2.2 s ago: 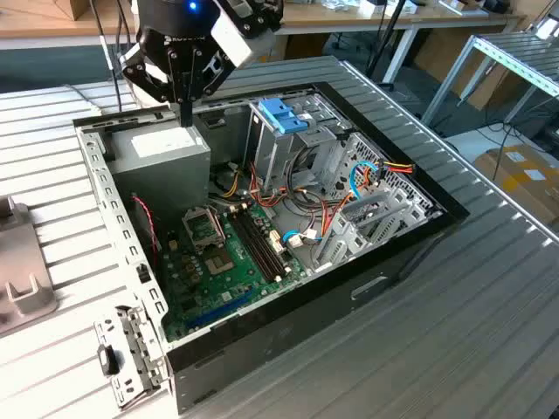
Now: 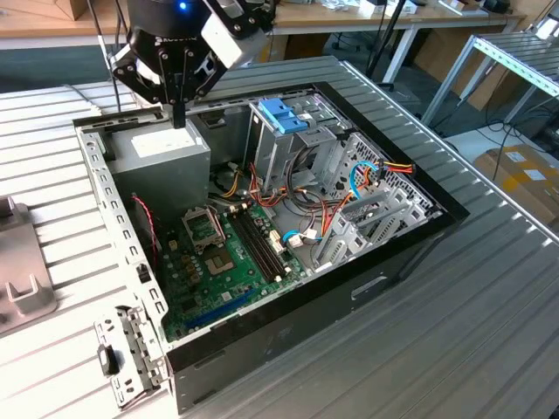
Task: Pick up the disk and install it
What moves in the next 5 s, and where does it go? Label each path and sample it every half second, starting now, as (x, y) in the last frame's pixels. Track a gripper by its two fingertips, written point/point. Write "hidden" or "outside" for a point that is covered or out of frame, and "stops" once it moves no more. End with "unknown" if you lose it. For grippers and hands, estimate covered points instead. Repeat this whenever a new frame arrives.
gripper: (178, 127)/(177, 127) (177, 127)/(176, 127) (175, 127)/(175, 127) (173, 128)/(172, 128) (170, 128)/(170, 128) (168, 129)/(168, 129) (166, 129)/(166, 129) (164, 130)/(163, 130) (162, 130)/(162, 130) (160, 130)/(159, 130) (157, 131)/(157, 131)

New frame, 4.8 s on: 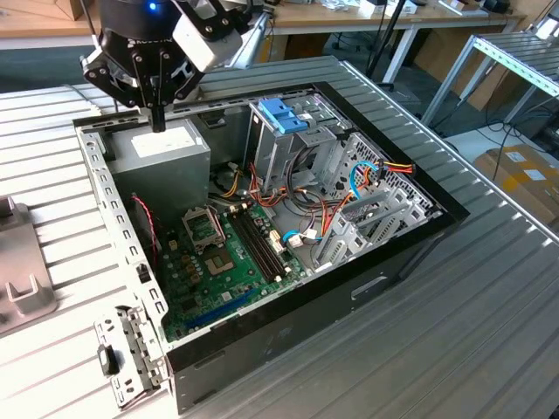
gripper: (158, 131)/(158, 131) (156, 131)/(156, 131) (154, 132)/(154, 132) (152, 132)/(151, 132) (150, 133)/(149, 133) (147, 133)/(147, 133) (145, 134)/(144, 134) (142, 134)/(141, 134) (139, 135)/(138, 135) (135, 136)/(135, 136) (132, 136)/(131, 136)

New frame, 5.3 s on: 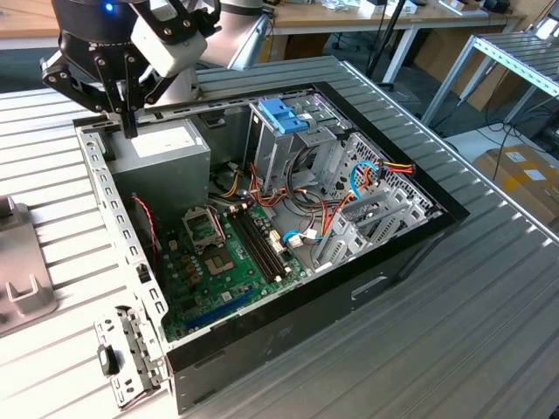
gripper: (130, 137)/(130, 137) (127, 137)/(127, 137) (123, 138)/(122, 138) (120, 139)/(119, 139) (116, 140)/(116, 140) (113, 140)/(112, 140) (109, 141)/(108, 141) (104, 142)/(104, 142) (102, 143)/(101, 143) (99, 143)/(99, 143) (96, 144)/(95, 144)

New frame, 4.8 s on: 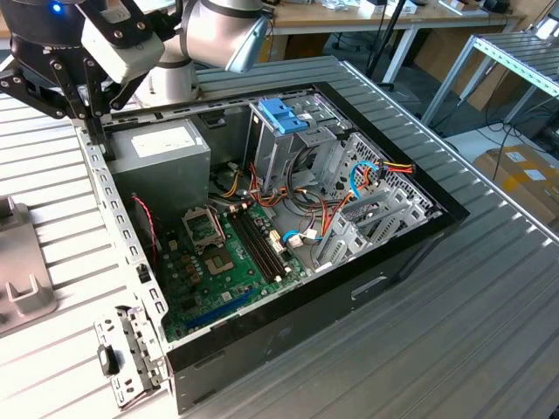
gripper: (98, 143)/(97, 144) (94, 144)/(93, 144) (89, 145)/(89, 145) (86, 146)/(85, 146) (82, 147)/(82, 147) (76, 148)/(75, 148) (73, 149)/(72, 149) (71, 149)/(70, 149) (68, 150)/(67, 150) (64, 151)/(64, 151) (61, 151)/(61, 151)

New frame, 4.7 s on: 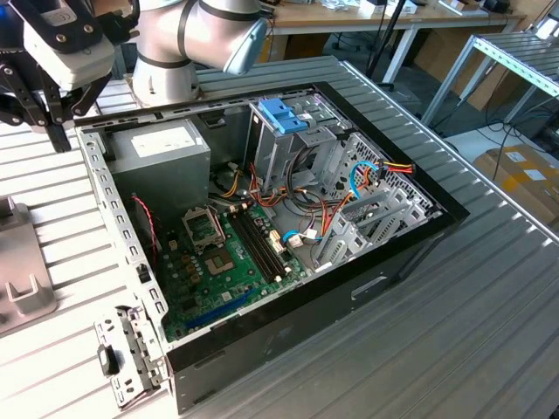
gripper: (63, 151)/(62, 151) (60, 152)/(59, 152) (54, 153)/(54, 153) (50, 154)/(50, 154) (45, 155)/(45, 155) (42, 155)/(41, 156) (39, 156)/(38, 156) (35, 157)/(34, 157) (32, 158)/(31, 158) (27, 159)/(27, 159) (23, 159)/(23, 160)

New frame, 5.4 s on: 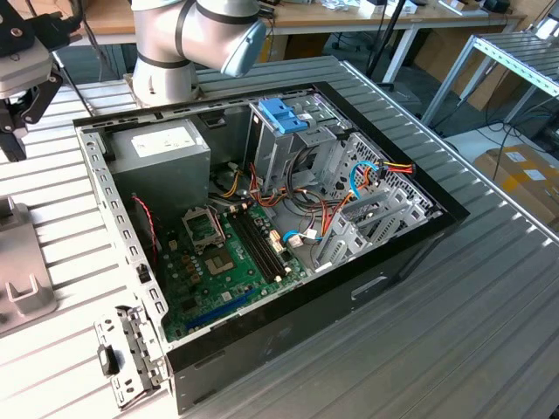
gripper: (19, 160)/(18, 161) (15, 161)/(14, 161) (10, 162)/(9, 163) (5, 163)/(5, 163) outside outside outside outside outside outside outside

